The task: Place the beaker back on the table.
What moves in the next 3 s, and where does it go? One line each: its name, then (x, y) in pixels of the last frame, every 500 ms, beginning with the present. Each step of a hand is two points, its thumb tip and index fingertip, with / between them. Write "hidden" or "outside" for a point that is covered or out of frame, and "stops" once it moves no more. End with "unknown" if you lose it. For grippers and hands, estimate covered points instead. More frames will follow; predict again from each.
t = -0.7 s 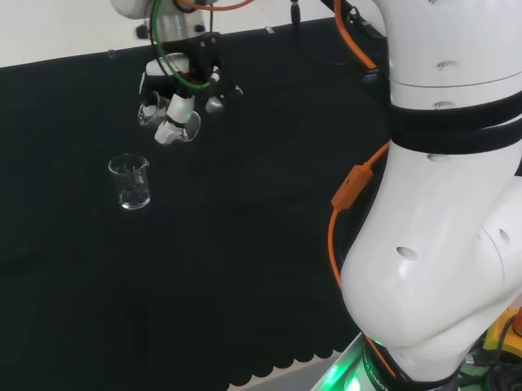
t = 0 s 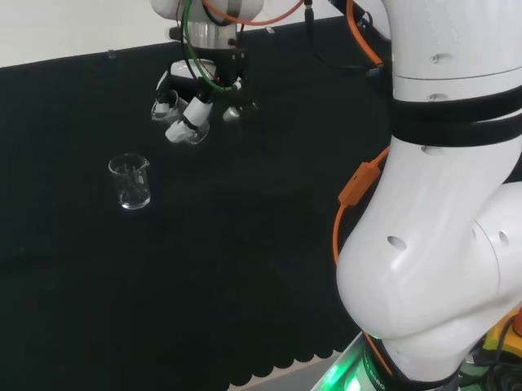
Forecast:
clear glass beaker: (180, 119) (182, 128) (184, 138) (184, 144) (184, 150) stops
robot hand: (161, 110)/(171, 136) (163, 119)/(173, 144) (166, 128)/(175, 152) (166, 133)/(174, 158) (167, 138)/(174, 163) (166, 135)/(175, 162) (165, 132)/(176, 160)

